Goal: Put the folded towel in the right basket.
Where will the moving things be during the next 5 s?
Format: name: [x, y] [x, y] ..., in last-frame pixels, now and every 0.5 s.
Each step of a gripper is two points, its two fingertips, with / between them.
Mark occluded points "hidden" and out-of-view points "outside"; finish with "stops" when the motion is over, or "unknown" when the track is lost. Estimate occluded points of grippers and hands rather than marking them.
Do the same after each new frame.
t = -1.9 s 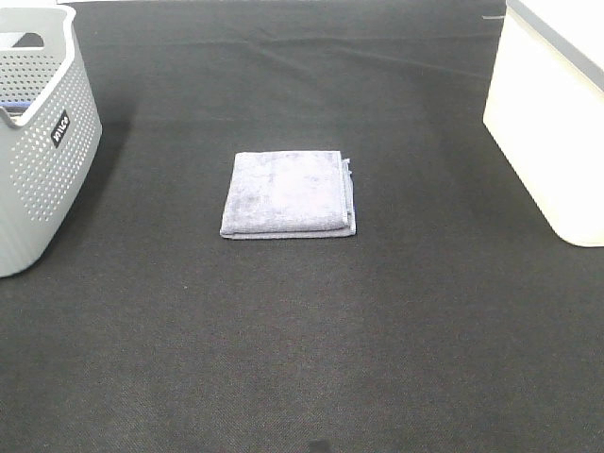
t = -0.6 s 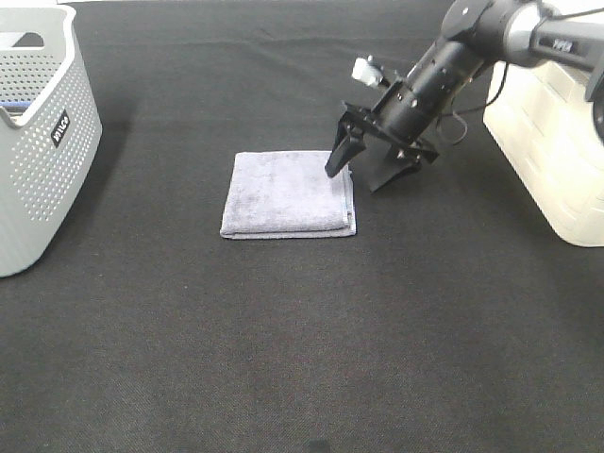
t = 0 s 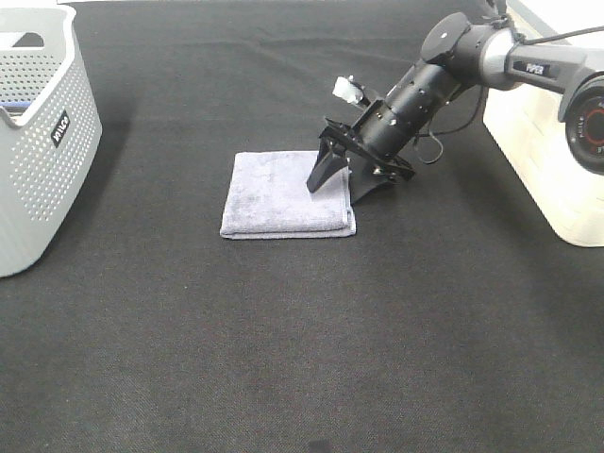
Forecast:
folded lavender towel: [289, 194] [293, 188] [341, 111] [424, 14] [503, 18] [582, 38] hidden hidden hidden hidden hidden
black robot gripper: [311, 190]/[353, 202] [323, 190]/[333, 187] [336, 82]/[343, 84] outside outside outside outside outside outside [590, 59]/[602, 62] outside

